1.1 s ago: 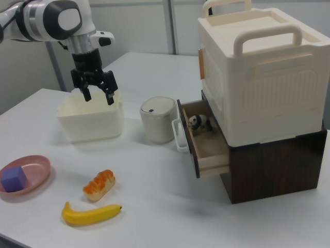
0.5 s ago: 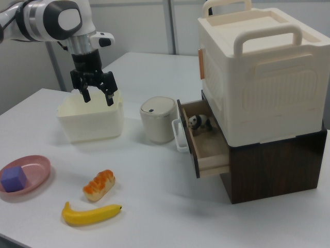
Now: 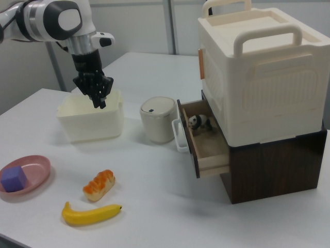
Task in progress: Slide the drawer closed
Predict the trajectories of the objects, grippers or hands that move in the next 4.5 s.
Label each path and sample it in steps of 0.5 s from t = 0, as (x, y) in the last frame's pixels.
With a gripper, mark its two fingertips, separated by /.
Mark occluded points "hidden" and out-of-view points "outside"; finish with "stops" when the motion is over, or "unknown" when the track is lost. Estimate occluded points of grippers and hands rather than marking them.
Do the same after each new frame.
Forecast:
wooden drawer with white handle: (226, 136) (226, 136) (226, 136) (226, 136) (231, 135) (241, 133) (251, 131) stops
black robot gripper: (97, 107)/(103, 107) (110, 111)/(114, 111) (132, 124)/(135, 123) (155, 138)/(158, 137) (172, 144)/(174, 143) (180, 143)/(182, 142) (188, 142)/(191, 140) (163, 130)/(171, 130) (132, 116)/(147, 119) (104, 104)/(124, 109)

